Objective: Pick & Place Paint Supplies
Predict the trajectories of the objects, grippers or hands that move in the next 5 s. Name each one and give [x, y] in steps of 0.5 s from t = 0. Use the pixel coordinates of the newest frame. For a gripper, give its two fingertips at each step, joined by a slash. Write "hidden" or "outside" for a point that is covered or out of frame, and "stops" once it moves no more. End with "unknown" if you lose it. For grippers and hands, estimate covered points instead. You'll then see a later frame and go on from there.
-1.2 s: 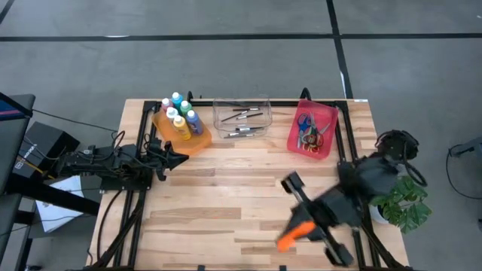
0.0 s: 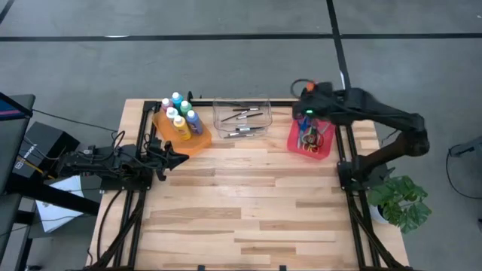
orange-handled scissors: [310, 92] [305, 108] [300, 124] [297, 136] stops
robot's right gripper: [309, 104]/[309, 104] [300, 138]/[300, 138] [298, 137]/[301, 137] [287, 127]/[291, 121] [297, 164]/[297, 164] [321, 147]/[321, 147] [304, 171]/[304, 171] [305, 165]/[305, 165] stops

